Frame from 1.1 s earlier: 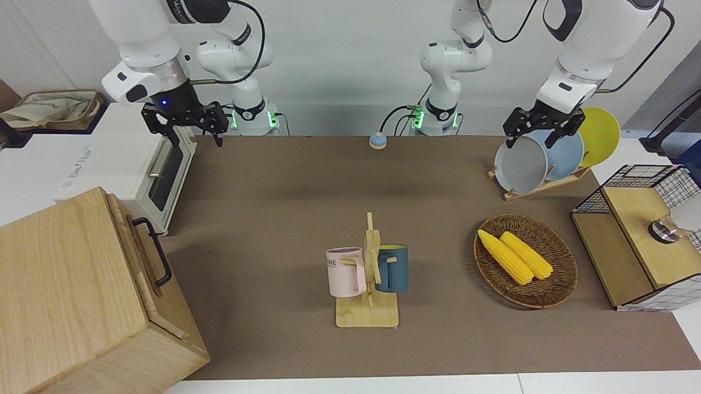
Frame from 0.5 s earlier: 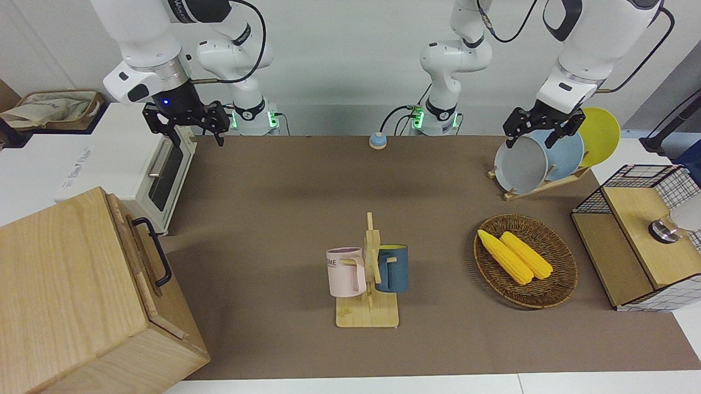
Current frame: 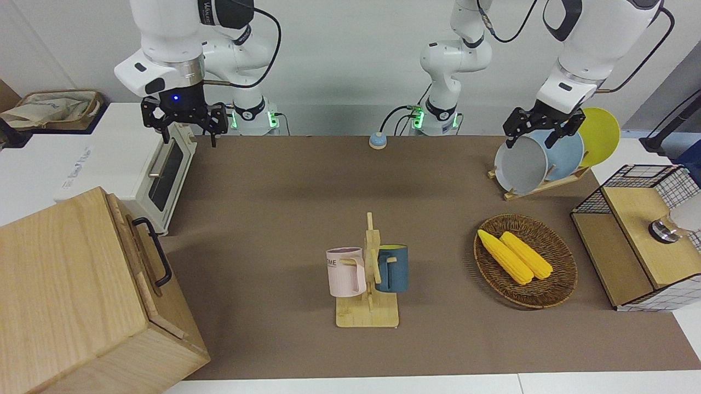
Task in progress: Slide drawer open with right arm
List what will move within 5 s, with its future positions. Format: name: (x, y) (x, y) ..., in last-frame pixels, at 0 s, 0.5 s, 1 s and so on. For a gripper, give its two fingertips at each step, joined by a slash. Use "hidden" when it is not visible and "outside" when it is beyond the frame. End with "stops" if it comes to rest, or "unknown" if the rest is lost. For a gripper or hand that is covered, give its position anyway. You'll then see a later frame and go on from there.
wooden drawer with black handle: (96, 290) (96, 290) (96, 290) (96, 290) (96, 290) (96, 290) (96, 290) (97, 290) (102, 287) (133, 271) (156, 259)
small green box: hidden hidden hidden hidden hidden hidden hidden hidden hidden (158, 245) (180, 234)
robot's right gripper: (170, 141)/(213, 144) (157, 147)/(203, 156) (155, 170)/(197, 182) (155, 198)/(190, 210) (154, 216)/(183, 230) (152, 231)/(178, 248) (146, 241)/(167, 259) (145, 251)/(153, 258) (155, 251)/(159, 254) (190, 234)/(193, 238) (216, 222)/(219, 225)

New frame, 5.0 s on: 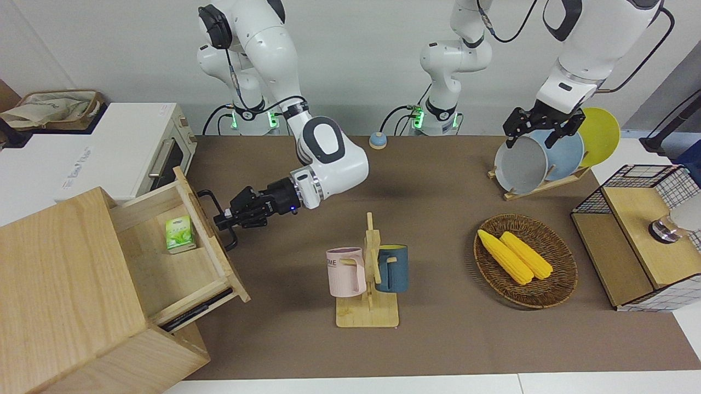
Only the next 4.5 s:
wooden drawer with black handle: (156, 259) (178, 248) (196, 238) stops
small green box: (180, 234) (205, 223) (226, 213) stops
robot's right gripper: (216, 222)/(219, 225) (242, 210)/(244, 213) (263, 199)/(265, 203) (266, 195)/(270, 204) (271, 185)/(279, 205) (275, 182)/(286, 202) (287, 168)/(307, 187) (280, 149)/(312, 163) (247, 130)/(287, 138) (197, 124)/(241, 124)

